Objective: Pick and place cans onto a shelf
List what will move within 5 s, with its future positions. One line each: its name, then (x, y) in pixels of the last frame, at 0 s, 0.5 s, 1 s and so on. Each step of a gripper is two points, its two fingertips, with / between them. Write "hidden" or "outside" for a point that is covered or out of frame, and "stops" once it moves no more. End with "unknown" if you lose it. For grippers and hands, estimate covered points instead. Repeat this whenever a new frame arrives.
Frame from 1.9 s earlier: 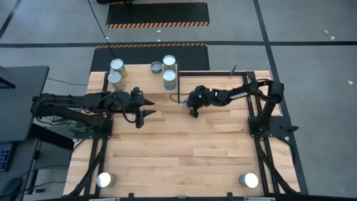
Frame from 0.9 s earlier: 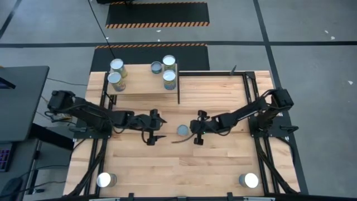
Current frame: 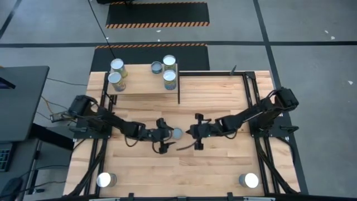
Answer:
short can with green and yellow label: (177, 133) (178, 134) (180, 134) (177, 135) (175, 135) (178, 133) (180, 128) (180, 139) (183, 141) (184, 142) (193, 142)
robot's left gripper: (174, 129)/(176, 142) (177, 128)/(180, 140) (179, 128)/(181, 140) (179, 129)/(180, 142) (177, 131)/(176, 142) (182, 129)/(182, 140) (184, 123)/(182, 133) (184, 138)/(179, 147) (187, 137)/(183, 146) (186, 137)/(180, 148) (180, 131)/(177, 144)
robot's right gripper: (186, 132)/(186, 132) (188, 143)/(188, 143) (189, 141)/(189, 141) (186, 135)/(186, 135) (183, 136)/(183, 136) (187, 143)/(187, 139) (186, 131)/(189, 122) (185, 144)/(183, 135) (183, 143)/(181, 136) (183, 146)/(182, 140) (190, 145)/(189, 140)

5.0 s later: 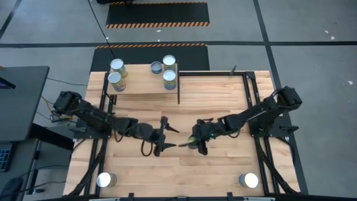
short can with green and yellow label: (193, 142) (189, 150) (189, 151) (189, 151) (189, 151) (189, 150) (188, 148) (186, 144) (181, 138) (176, 132) (170, 114)
robot's left gripper: (180, 131)/(177, 144) (178, 134)/(176, 146) (186, 142)/(184, 154) (192, 144)/(193, 158) (190, 142)/(193, 155) (190, 143)/(193, 155) (190, 140)/(193, 153) (191, 139)/(193, 152) (189, 138)/(191, 151) (185, 132)/(190, 141) (146, 104)/(156, 107)
robot's right gripper: (190, 145)/(189, 140) (189, 144)/(189, 135) (198, 148)/(198, 139) (202, 154)/(202, 144) (204, 156)/(203, 147) stops

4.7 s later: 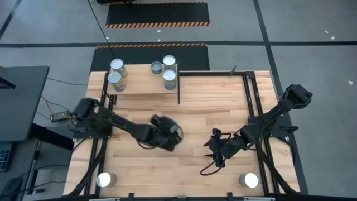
short can with green and yellow label: (174, 130) (167, 103) (160, 77) (159, 73) (158, 73) (158, 72) (158, 72) (155, 81) stops
robot's left gripper: (171, 120)/(179, 128) (143, 94)/(154, 96) (145, 80)/(155, 83) (150, 78)/(161, 82) (151, 78)/(161, 83) (151, 78)/(161, 82) (149, 77)/(160, 82) (142, 86)/(153, 92) (151, 85)/(162, 92) (150, 82)/(161, 88) (148, 80)/(159, 86)

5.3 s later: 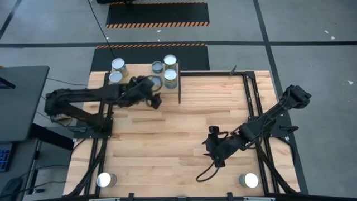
tall can with silver lid: (249, 180) (249, 180) hidden hidden (249, 181) (249, 181) (247, 179) hidden hidden hidden (174, 138)
robot's left gripper: (150, 83)/(161, 92) (158, 112)/(164, 126) (159, 128)/(162, 143) (163, 134)/(165, 150) (166, 142)/(166, 158) (165, 144)/(165, 160) (164, 142)/(164, 158) (159, 138)/(160, 153) (141, 133)/(144, 147) (131, 121)/(135, 135) (138, 116)/(144, 129)
robot's right gripper: (204, 155)/(202, 144) (210, 164)/(209, 154) (246, 187)/(247, 172) (248, 186)/(252, 170) (246, 186)/(252, 172) (253, 193)/(258, 178) (252, 187)/(256, 175) (219, 162)/(221, 149) (188, 146)/(186, 134) (179, 144)/(175, 132) (187, 139)/(182, 125)

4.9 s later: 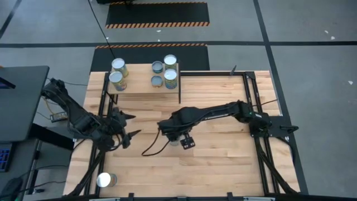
tall can with silver lid: (174, 138) (174, 138) (174, 138) (174, 138) (173, 138) (173, 137) (174, 137) (174, 135) (169, 131) (165, 127) (153, 111)
robot's left gripper: (136, 116)/(141, 129) (145, 119)/(152, 131) (170, 129)/(173, 142) (176, 126)/(180, 139) (177, 134)/(180, 145) (176, 130)/(180, 145) (178, 130)/(182, 145) (174, 127)/(180, 140) (174, 126)/(182, 139) (175, 128)/(181, 138) (154, 102)/(157, 115)
robot's right gripper: (184, 140)/(179, 127) (195, 140)/(192, 127) (200, 144)/(199, 131) (204, 144)/(204, 131) (205, 146)/(205, 133) stops

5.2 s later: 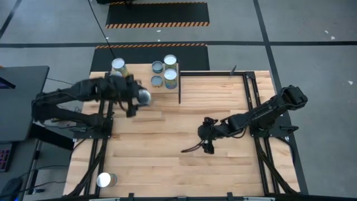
tall can with silver lid: (143, 98) (138, 71) (142, 70) stops
robot's left gripper: (147, 91)/(148, 104) (140, 64)/(143, 76) (144, 64)/(146, 74) (145, 62)/(148, 72) (141, 59)/(144, 71) stops
robot's right gripper: (198, 145)/(198, 132) (190, 130)/(190, 117) (196, 130)/(196, 117) (195, 125)/(196, 112) stops

